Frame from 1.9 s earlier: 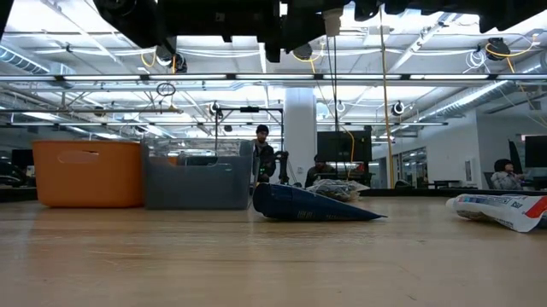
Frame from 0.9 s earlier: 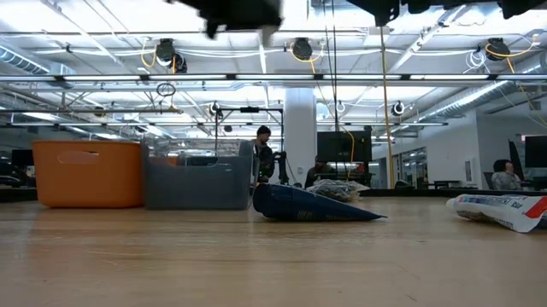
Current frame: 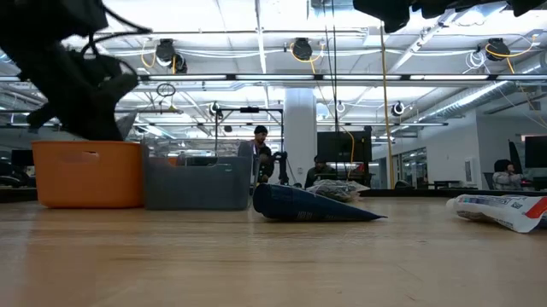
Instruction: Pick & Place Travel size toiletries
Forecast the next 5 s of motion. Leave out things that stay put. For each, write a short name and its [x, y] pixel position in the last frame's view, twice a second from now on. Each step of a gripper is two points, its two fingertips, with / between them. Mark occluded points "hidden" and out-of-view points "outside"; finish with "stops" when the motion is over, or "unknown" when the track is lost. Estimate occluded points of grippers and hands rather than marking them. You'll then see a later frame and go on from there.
white tube with dark print: [515, 211] [515, 211] [515, 211] [515, 211] [515, 211] [517, 203] [521, 207] [518, 195] [510, 161] [486, 120] [393, 46]
white and red toothpaste tube: [503, 211] [503, 211] [503, 211] [503, 211] [503, 211] [496, 211] [486, 211] stops
robot's left gripper: [123, 151]/[124, 151] [113, 163]/[127, 160] [156, 75]/[162, 58] [149, 24]/outside [149, 22]/outside [149, 24]/outside [149, 24]/outside [148, 26]/outside [148, 24]/outside [154, 30]/outside [194, 44]/[185, 21]
robot's right gripper: outside/[351, 5] outside/[351, 5] outside [508, 104]/[465, 113] outside outside outside outside/[538, 242] outside [456, 119]/[453, 120] [339, 25]/[339, 27]

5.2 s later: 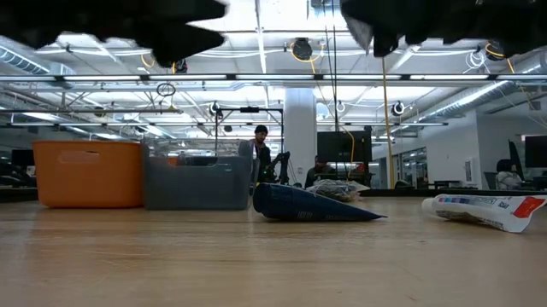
white tube with dark print: [356, 17] [356, 32] [359, 35] [338, 33] [312, 30] [286, 26] [225, 63] [157, 110] [115, 138] hidden hidden
robot's left gripper: [228, 37]/[228, 12] [331, 23]/outside [360, 17]/outside [363, 14]/outside [370, 6]/[373, 3] [312, 8]/[313, 7] [184, 58]/[186, 59] [127, 130]/[129, 131] [128, 132]/[137, 134] [155, 58]/[162, 57] outside
robot's right gripper: [339, 13]/[338, 14] [339, 34]/[338, 35] [341, 36]/[340, 37] [344, 30]/[343, 31] [345, 29]/[344, 30] [358, 55]/[345, 67] [360, 58]/[345, 72] [358, 56]/[344, 69] [358, 56]/[344, 69] [360, 60]/[345, 73] [356, 45]/[342, 59]

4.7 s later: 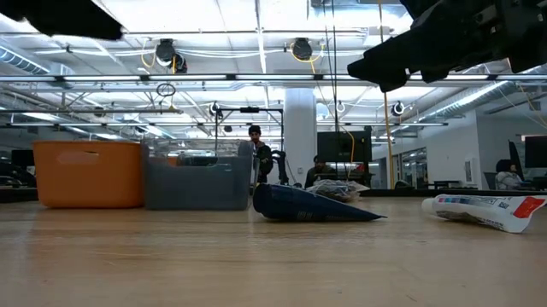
white and red toothpaste tube: [485, 211] [485, 211] [485, 211] [485, 211] [464, 210] [458, 210] [457, 208] [452, 206] [429, 185] [348, 97] [300, 49]
robot's left gripper: [127, 36]/[126, 31] outside [102, 6]/outside outside [117, 32]/[113, 28] [114, 28]/[110, 23] [114, 28]/[110, 24] [115, 31]/[111, 25] [114, 26]/[111, 21] [135, 37]/[130, 26] [174, 52]/[170, 28]
robot's right gripper: [360, 61]/[345, 73] [356, 43]/[341, 58] [390, 22]/[367, 40] [507, 181]/[485, 180] [468, 200]/[467, 198] [459, 191]/[460, 193] [462, 226]/[466, 220] [492, 259]/[489, 247] [460, 219]/[460, 217] [351, 118]/[352, 118] [294, 61]/[295, 63]

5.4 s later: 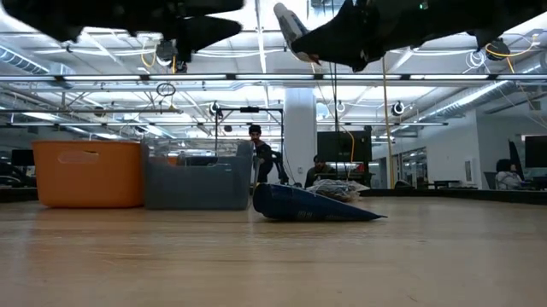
white and red toothpaste tube: [296, 35] [297, 30] [299, 25] [300, 20] [261, 40] [202, 68] [126, 102] hidden hidden hidden hidden
robot's left gripper: [244, 25]/[245, 4] [309, 24]/[313, 1] [317, 27]/[323, 5] [321, 11]/[322, 6] [304, 15]/[304, 14] [233, 71]/[234, 71] [148, 111]/[148, 111] [116, 141]/[120, 140] [126, 130]/[141, 124] [162, 57]/[152, 42] [127, 36]/[93, 7]
robot's right gripper: [292, 52]/[293, 54] [292, 43]/[293, 45] [292, 45]/[293, 47] [291, 37]/[292, 39] [295, 57]/[297, 63] [313, 72]/[315, 82] [340, 44]/[340, 59] [339, 43]/[339, 59] [341, 49]/[341, 63] [355, 58]/[348, 74] [334, 120]/[319, 125]

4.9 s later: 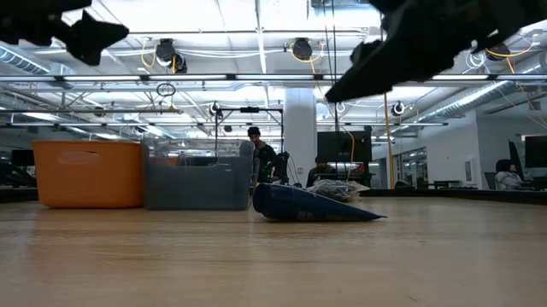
dark blue tube: [313, 206] [313, 206] [313, 206] [322, 206] [358, 207] [417, 207] [411, 205] [396, 204] [398, 204] [399, 205] [396, 192]
robot's left gripper: [129, 28]/outside [130, 38]/[100, 10] [131, 40]/[103, 12] stops
robot's right gripper: [335, 95]/[323, 103] [325, 189]/[310, 183] [326, 207]/[311, 200] [348, 230]/[332, 221] [443, 271]/[421, 257] [513, 278]/[483, 260] [430, 210]/[415, 205] [435, 225]/[413, 216] [406, 196]/[380, 189] [424, 236]/[397, 226] [431, 239]/[412, 233]

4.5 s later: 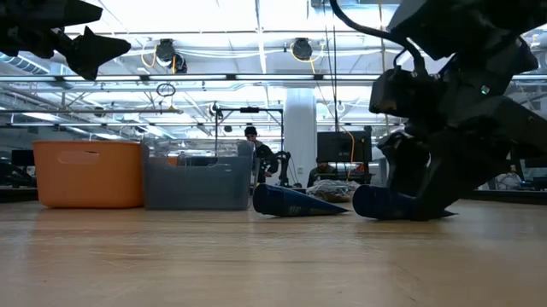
dark blue tube: [399, 205] [396, 192] [394, 180] [374, 150] [364, 82] [371, 43] [378, 35] [381, 30] stops
robot's left gripper: [131, 44]/[103, 15] [131, 44]/[103, 14] [131, 46]/[104, 13] [146, 72]/[132, 45] [155, 61]/[142, 36] [173, 62]/[168, 40] [244, 21]/outside [329, 3]/outside [363, 0]/outside [367, 9]/outside [369, 3]/outside
robot's right gripper: [424, 236]/[397, 226] [431, 239]/[412, 233] [409, 216]/[394, 213] [371, 165]/[362, 166] [357, 91]/[347, 98] [369, 52]/[361, 61] [365, 36]/[358, 45] [369, 24]/[360, 34] stops

